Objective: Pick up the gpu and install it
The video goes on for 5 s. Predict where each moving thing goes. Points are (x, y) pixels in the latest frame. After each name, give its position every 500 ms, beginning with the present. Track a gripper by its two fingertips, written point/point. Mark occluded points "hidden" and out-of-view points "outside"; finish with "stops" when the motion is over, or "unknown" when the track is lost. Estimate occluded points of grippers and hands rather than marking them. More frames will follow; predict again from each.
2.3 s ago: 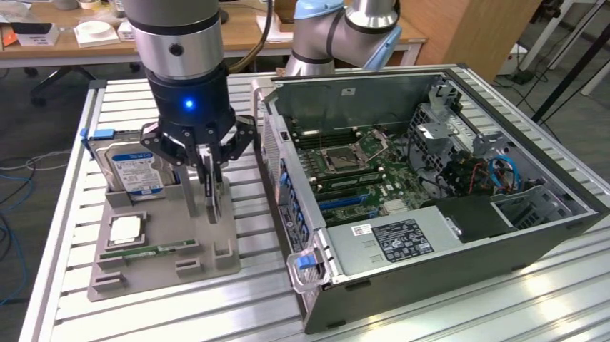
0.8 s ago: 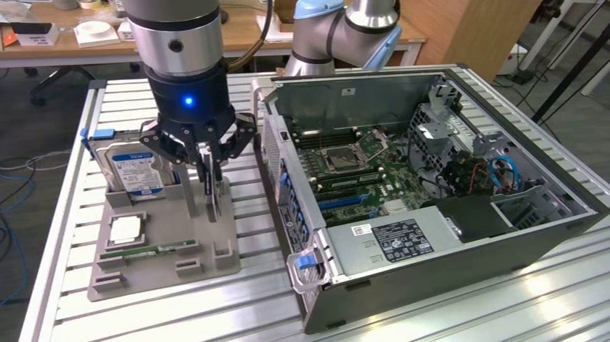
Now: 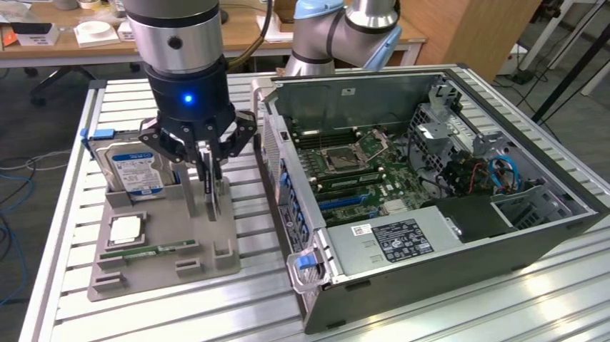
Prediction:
graphics card: (211, 182) (210, 181) (210, 179) (210, 178) (210, 177) (210, 176) (209, 174) stops
gripper: (218, 177)/(206, 178) (218, 175)/(205, 177) (217, 174)/(205, 175) (217, 172)/(205, 173) (217, 170)/(204, 172) (217, 169)/(204, 170) (217, 167)/(204, 169) stops

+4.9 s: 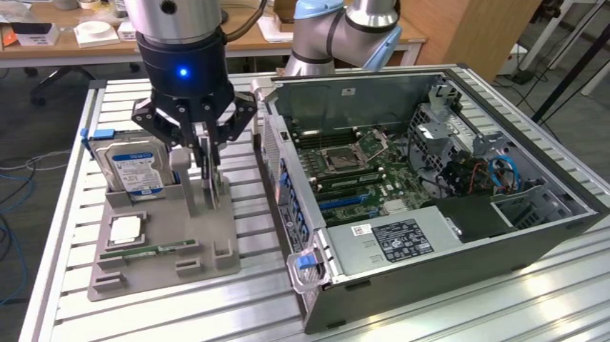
graphics card: (209, 170) (209, 168) (208, 166) (208, 164) (208, 162) (207, 160) (207, 158) (207, 156) (206, 154) stops
gripper: (216, 163)/(203, 165) (216, 162)/(203, 163) (215, 159)/(202, 160) (215, 157)/(202, 158) (215, 155)/(201, 156) (215, 152)/(201, 154) (214, 150)/(201, 151) (214, 148)/(200, 149) (214, 146)/(200, 147) stops

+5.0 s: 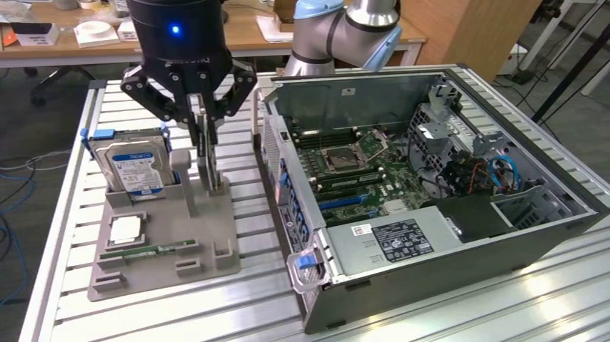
graphics card: (206, 149) (205, 147) (205, 145) (205, 142) (204, 140) (204, 138) (204, 135) (204, 133) (203, 130) (203, 128) (202, 125)
gripper: (213, 143)/(199, 144) (213, 140)/(199, 141) (212, 138)/(198, 139) (212, 136)/(198, 137) (212, 134)/(198, 135) (212, 131)/(197, 133) (211, 129)/(197, 130) (211, 126)/(196, 128) (211, 124)/(196, 125) stops

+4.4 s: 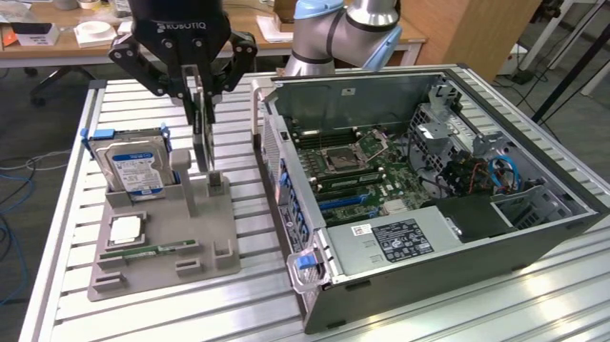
graphics card: (203, 128) (202, 126) (202, 123) (201, 121) (202, 120) (204, 120) (206, 120) (207, 120) (208, 120) (210, 119) (213, 119)
gripper: (210, 122)/(195, 123) (210, 120)/(195, 121) (210, 117)/(195, 118) (209, 115)/(194, 116) (210, 115)/(194, 116) (213, 115)/(198, 116) (215, 115)/(199, 116) (215, 115)/(200, 116) (217, 114)/(202, 116) (219, 114)/(204, 115) (222, 114)/(207, 115)

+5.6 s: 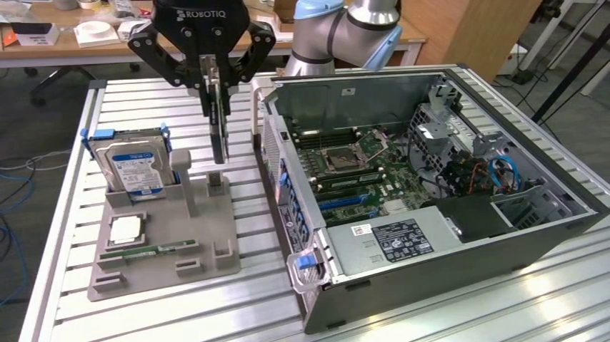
graphics card: (217, 119) (220, 118) (223, 118) (225, 118) (228, 118) (230, 117) (233, 117) (236, 117) (239, 117) (241, 116) (244, 116)
gripper: (225, 114)/(210, 115) (228, 114)/(213, 115) (231, 113)/(216, 114) (233, 113)/(218, 114) (235, 113)/(221, 114) (238, 113)/(223, 114) (241, 112)/(226, 113) (243, 112)/(229, 113) (245, 112)/(231, 113) stops

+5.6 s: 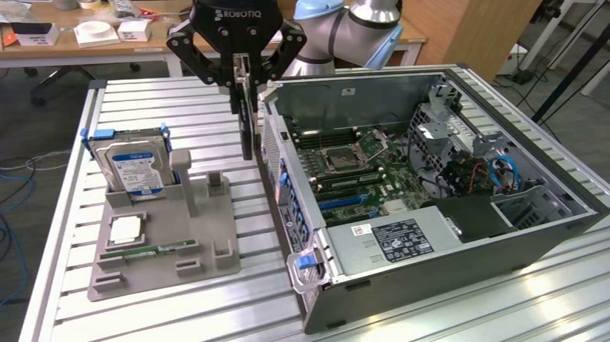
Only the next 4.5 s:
graphics card: (247, 116) (249, 116) (252, 115) (254, 115) (256, 115) (258, 115) (261, 114) (265, 114) (269, 114) (273, 113)
gripper: (252, 111)/(238, 112) (254, 111)/(240, 112) (256, 111)/(242, 112) (258, 111)/(244, 112) (260, 110)/(246, 111) (263, 110)/(249, 111) (266, 110)/(252, 111) (270, 110)/(256, 111) (273, 109)/(259, 110) (276, 109)/(263, 110)

